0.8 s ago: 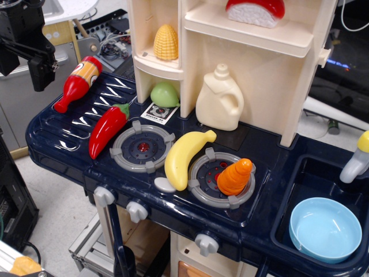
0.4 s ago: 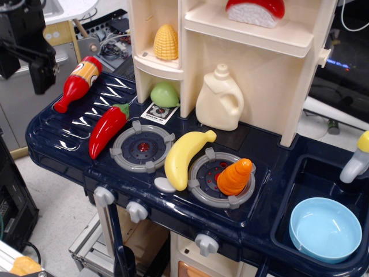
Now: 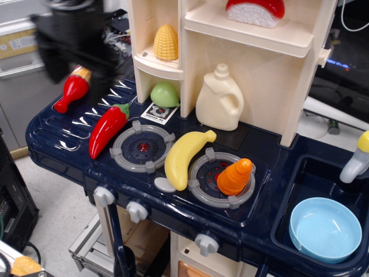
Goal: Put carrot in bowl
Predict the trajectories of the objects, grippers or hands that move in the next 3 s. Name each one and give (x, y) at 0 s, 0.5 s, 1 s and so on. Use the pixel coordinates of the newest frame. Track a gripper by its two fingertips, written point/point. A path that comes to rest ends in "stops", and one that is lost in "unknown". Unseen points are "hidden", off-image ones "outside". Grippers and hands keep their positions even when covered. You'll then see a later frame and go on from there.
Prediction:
orange toy carrot: (234, 178) (234, 178) (234, 178) (234, 178) (239, 177) (246, 176) (253, 175)
black robot gripper: (56, 81)/(95, 103) (157, 99)/(209, 114) (212, 126)/(262, 127) (224, 157)/(269, 146) (232, 169)/(269, 156) (244, 176)/(272, 163) (256, 183)/(276, 170)

